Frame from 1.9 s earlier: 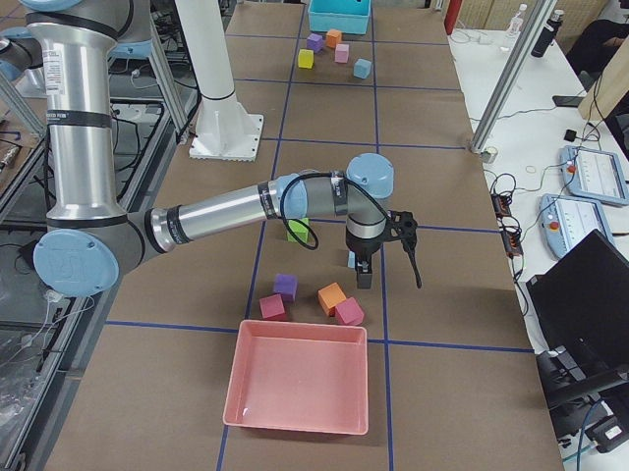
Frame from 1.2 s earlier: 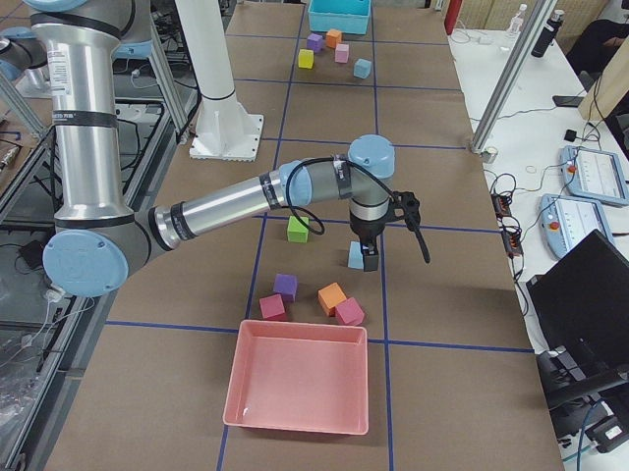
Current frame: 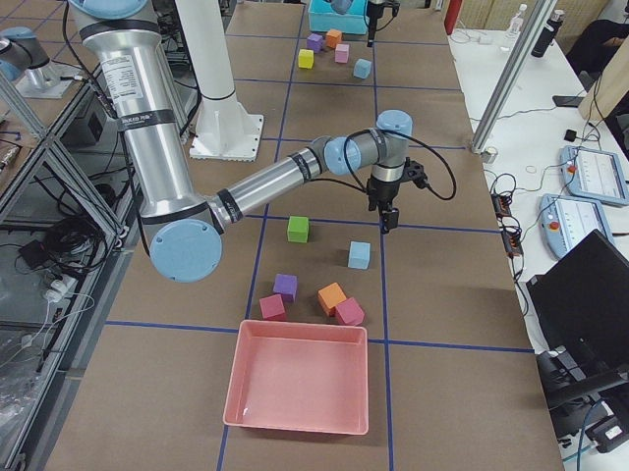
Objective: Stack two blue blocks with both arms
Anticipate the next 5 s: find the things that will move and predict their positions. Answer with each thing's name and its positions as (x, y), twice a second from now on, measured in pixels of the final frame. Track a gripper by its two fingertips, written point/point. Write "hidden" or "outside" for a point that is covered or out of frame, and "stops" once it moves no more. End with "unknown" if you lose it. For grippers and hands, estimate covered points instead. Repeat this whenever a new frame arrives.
light blue block: (359, 255) (359, 255) (359, 255) (359, 255) (359, 255) (359, 255) (361, 249) (370, 226) (373, 180) (372, 143) (363, 130)
robot's left gripper: (369, 40)/(368, 49) (371, 50)/(368, 60) (369, 55)/(366, 64) (365, 59)/(361, 69) (362, 60)/(358, 69) (362, 60)/(358, 69) (362, 60)/(358, 69) (363, 59)/(359, 69) (362, 63)/(358, 72) (360, 66)/(357, 72) (365, 60)/(364, 66)
robot's right gripper: (372, 214)/(384, 235) (371, 221)/(376, 244) (364, 230)/(367, 253) (359, 236)/(361, 258) (359, 239)/(360, 262) (358, 241)/(360, 263) (359, 245)/(360, 260) (370, 221)/(372, 234) (376, 167)/(376, 178) (373, 127)/(372, 137) (363, 123)/(362, 132)

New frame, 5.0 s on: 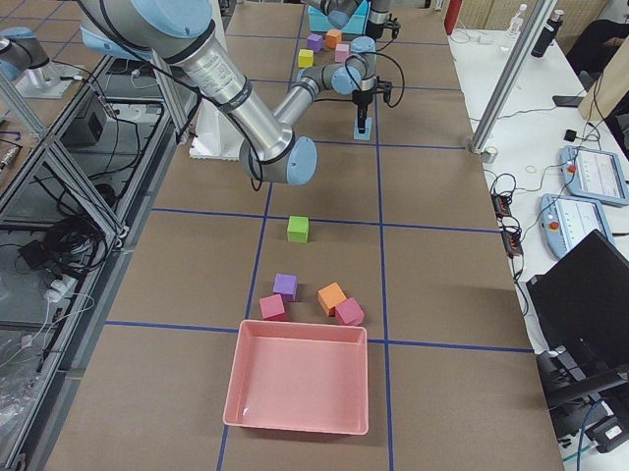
light blue block: hidden (374, 63) (378, 66) hidden hidden hidden hidden hidden hidden (356, 124) (356, 124)
robot's left gripper: (366, 60)/(365, 66) (371, 59)/(372, 65) (372, 61)/(374, 67) (369, 80)/(371, 86) (363, 100)/(364, 108) (357, 114)/(358, 121) (354, 118)/(355, 126) (355, 115)/(356, 127) (371, 89)/(373, 98) (382, 31)/(381, 40) (371, 2)/(367, 10)
robot's right gripper: (362, 124)/(361, 133) (354, 131)/(353, 140) (356, 125)/(355, 137) (380, 119)/(380, 135) (397, 140)/(401, 157) (404, 154)/(408, 171) (404, 154)/(408, 172) (403, 154)/(407, 172) (405, 158)/(408, 178) (397, 191)/(396, 216) (366, 229)/(363, 258)

